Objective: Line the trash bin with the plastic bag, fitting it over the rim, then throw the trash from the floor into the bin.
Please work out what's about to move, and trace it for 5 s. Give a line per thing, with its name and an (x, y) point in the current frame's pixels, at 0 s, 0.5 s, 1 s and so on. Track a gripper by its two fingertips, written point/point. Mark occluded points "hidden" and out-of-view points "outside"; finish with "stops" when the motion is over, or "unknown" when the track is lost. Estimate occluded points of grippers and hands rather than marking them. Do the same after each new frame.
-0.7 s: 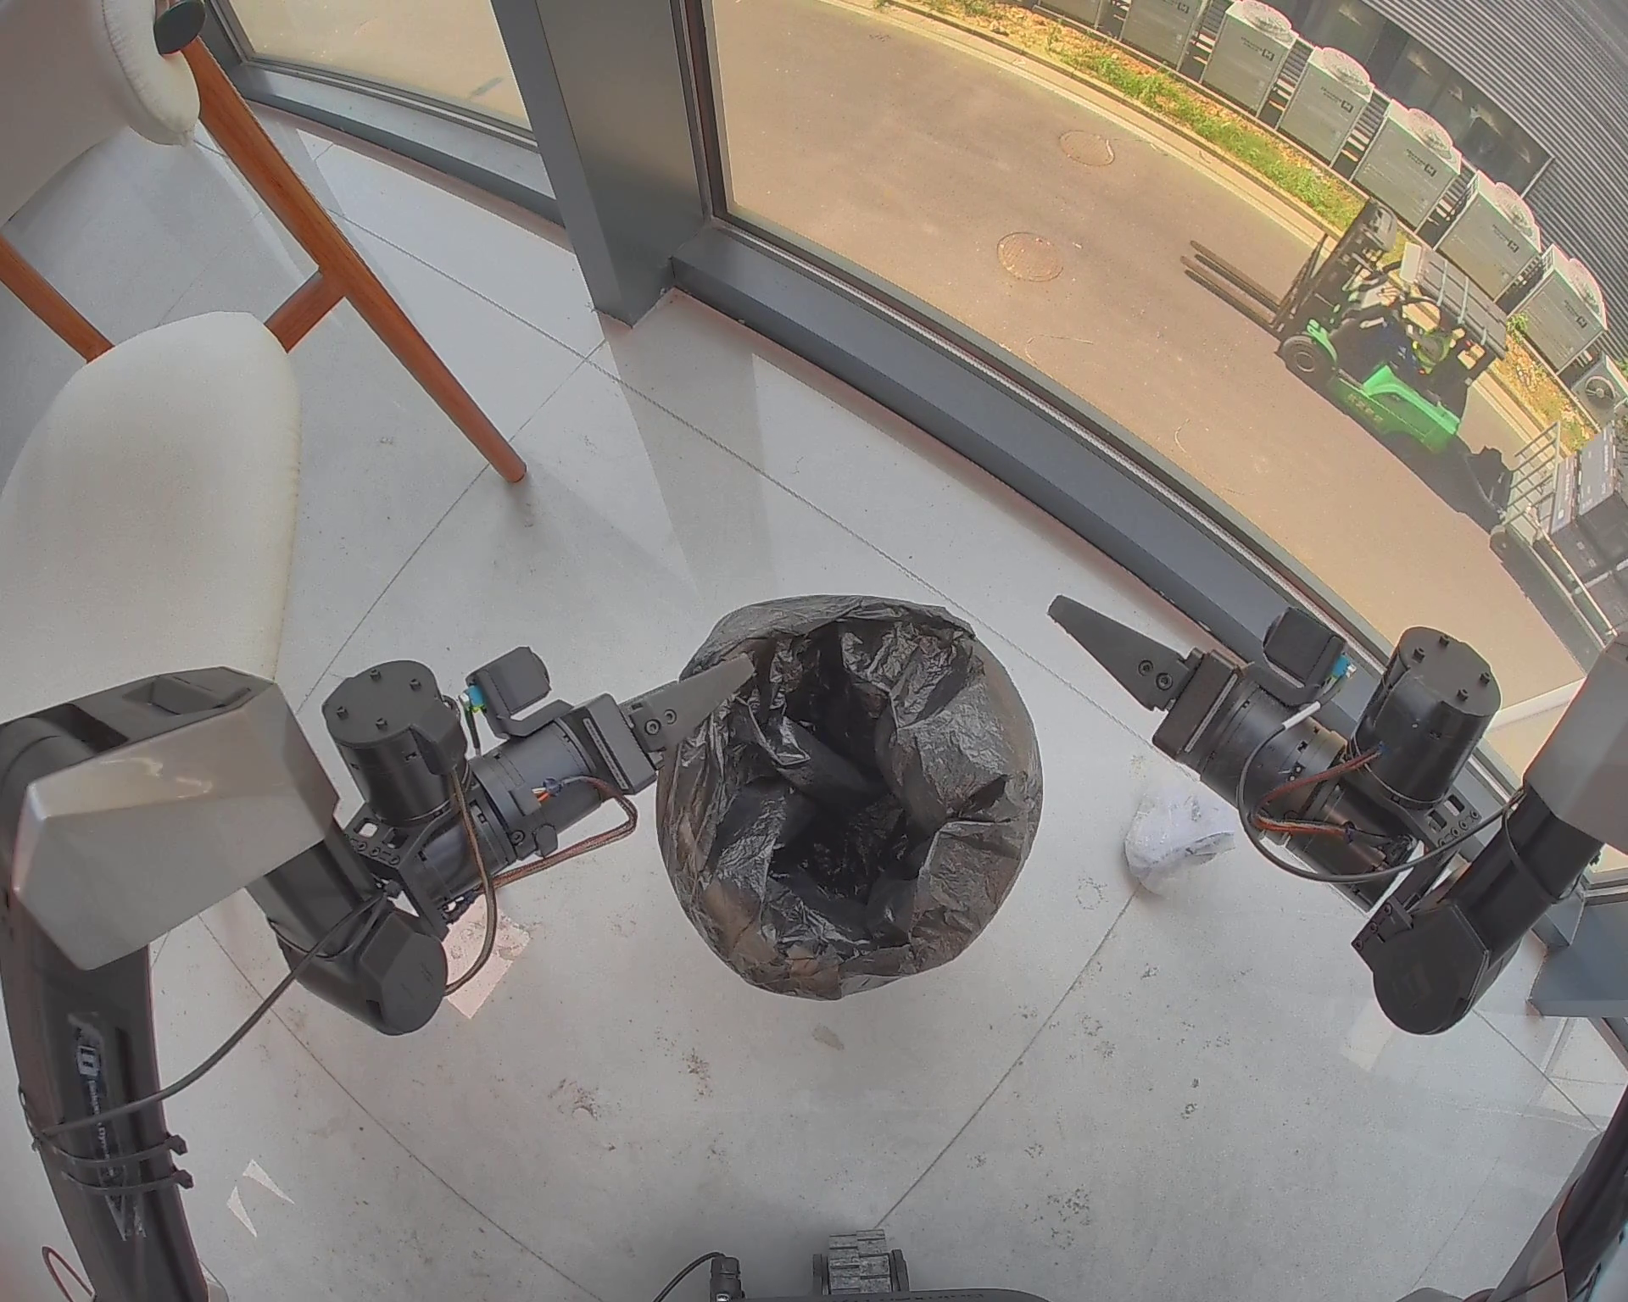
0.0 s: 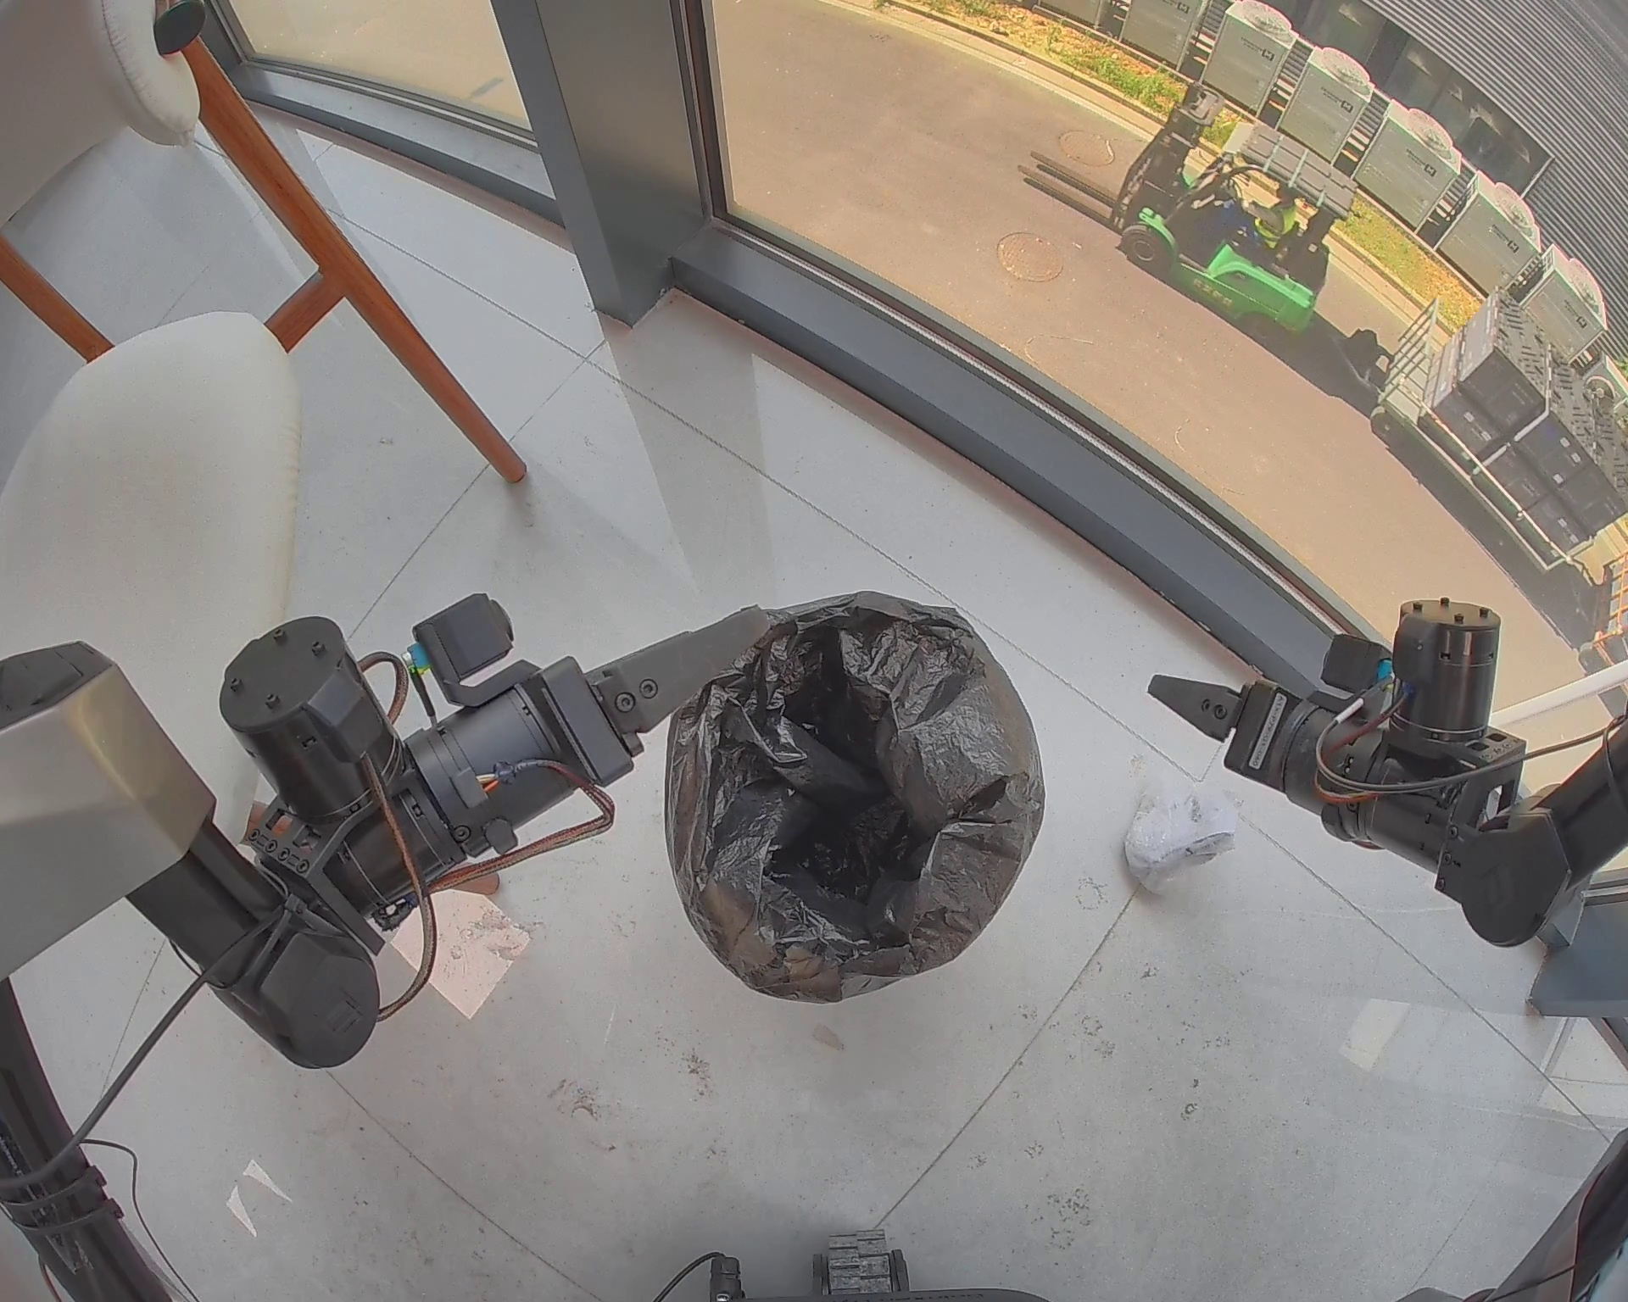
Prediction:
crumpled white tissue: (1178, 837) (1178, 837) (1178, 837) (1178, 837) (1175, 831) (1163, 804) (1152, 777) (1124, 773) (1030, 862) (870, 821) (843, 824)
robot's left gripper: (684, 643)/(751, 619) (702, 644)/(773, 632) (714, 653)/(790, 649) (728, 667)/(806, 665) (730, 668)/(808, 667) (729, 666)/(807, 664) (729, 664)/(808, 664) (729, 663)/(810, 666) (732, 663)/(813, 668) (741, 664)/(823, 671) (745, 662)/(827, 669)
robot's right gripper: (1151, 690)/(1237, 732) (1175, 682)/(1263, 704) (1206, 725)/(1285, 749) (1185, 781)/(1262, 804) (1171, 803)/(1247, 824) (1192, 822)/(1199, 824) (1208, 787)/(1215, 789) (1156, 713)/(1165, 714) (1043, 817)/(1053, 814) (882, 784)/(893, 781) (823, 787)/(915, 764)

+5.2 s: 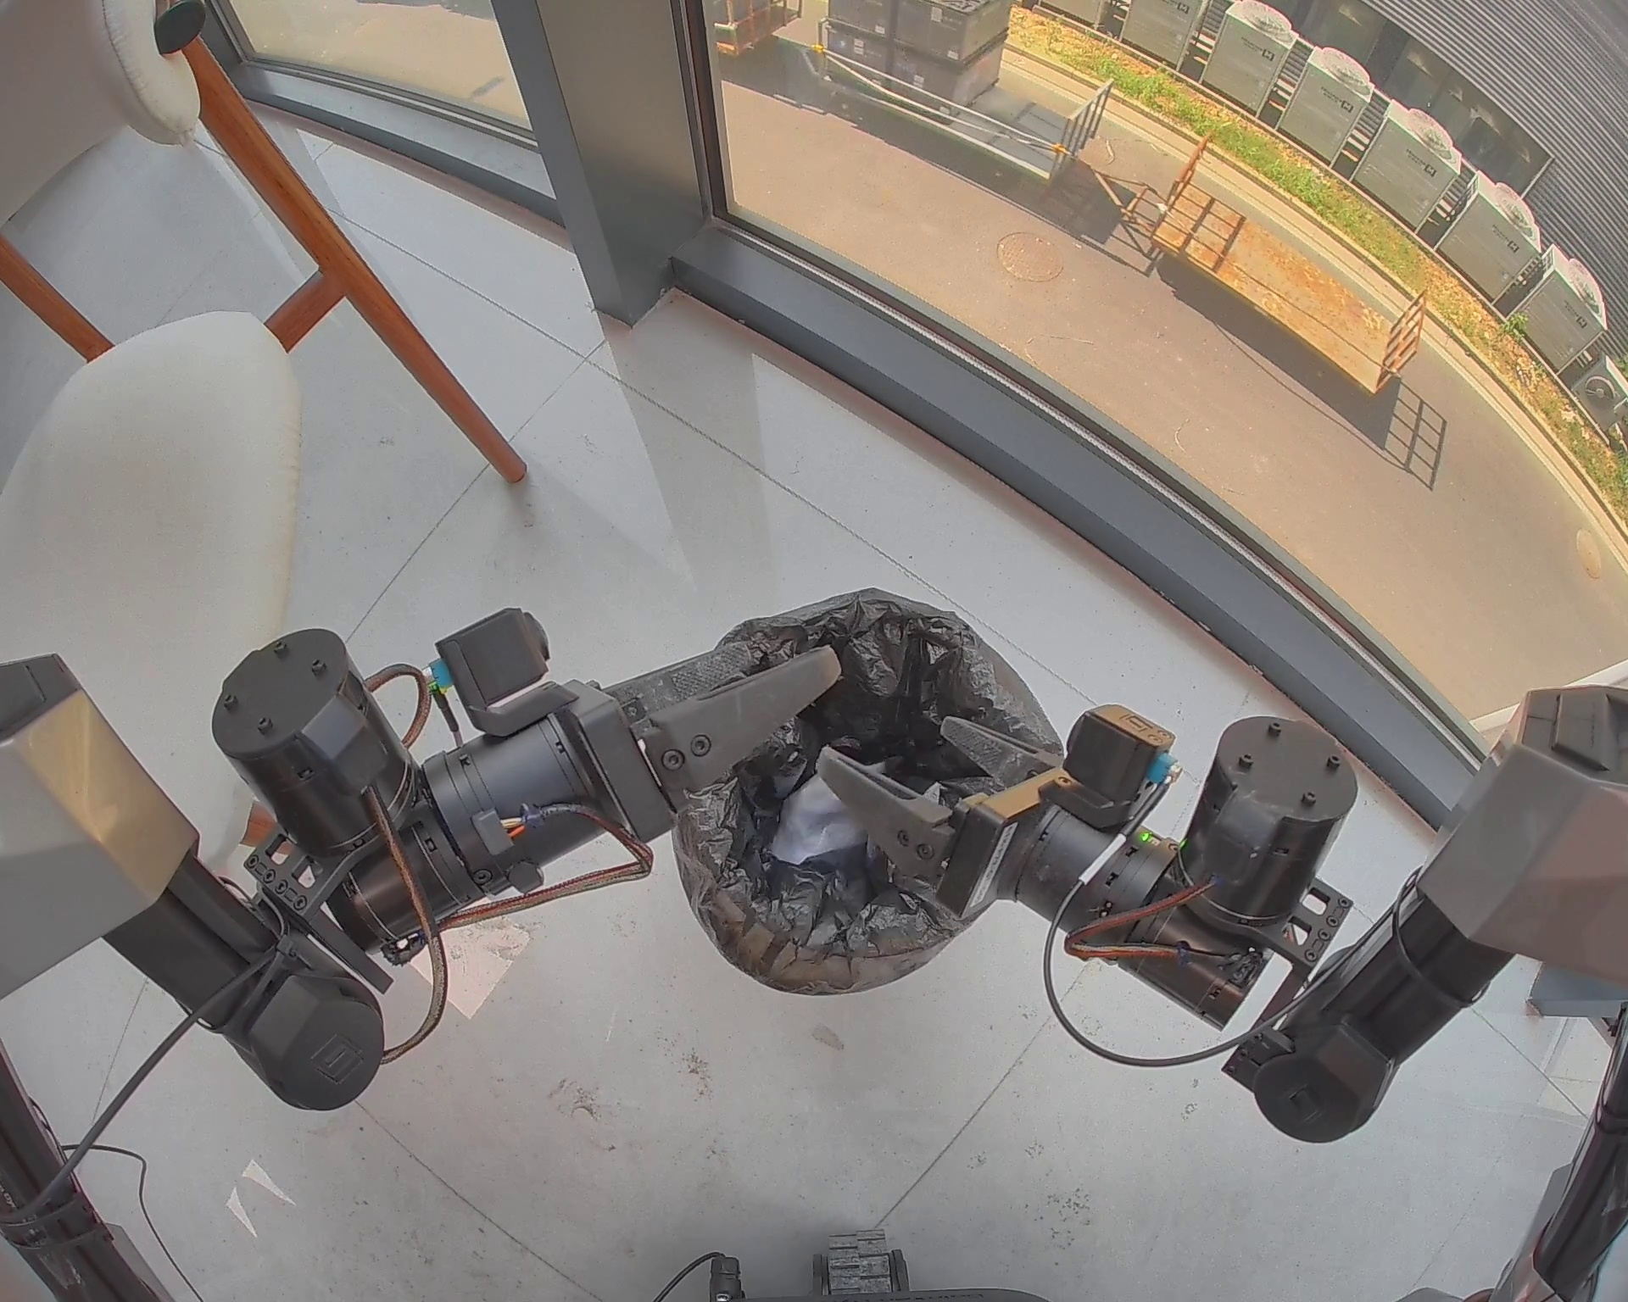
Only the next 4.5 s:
robot's left gripper: (741, 654)/(823, 661) (678, 529)/(768, 550) (467, 427)/(587, 427) (208, 502)/(275, 511) (27, 755)/(77, 806) (90, 1051)/(191, 1141) (93, 1086)/(226, 1182) (86, 1096)/(209, 1166) stops
robot's right gripper: (824, 762)/(943, 736) (1060, 719)/(1165, 697) (1361, 693)/(1431, 674) (1526, 865)/(1579, 820) (1626, 957)/outside (1589, 1030)/outside (1513, 1100)/(1600, 1022) (1523, 1097)/(1617, 1019) stops

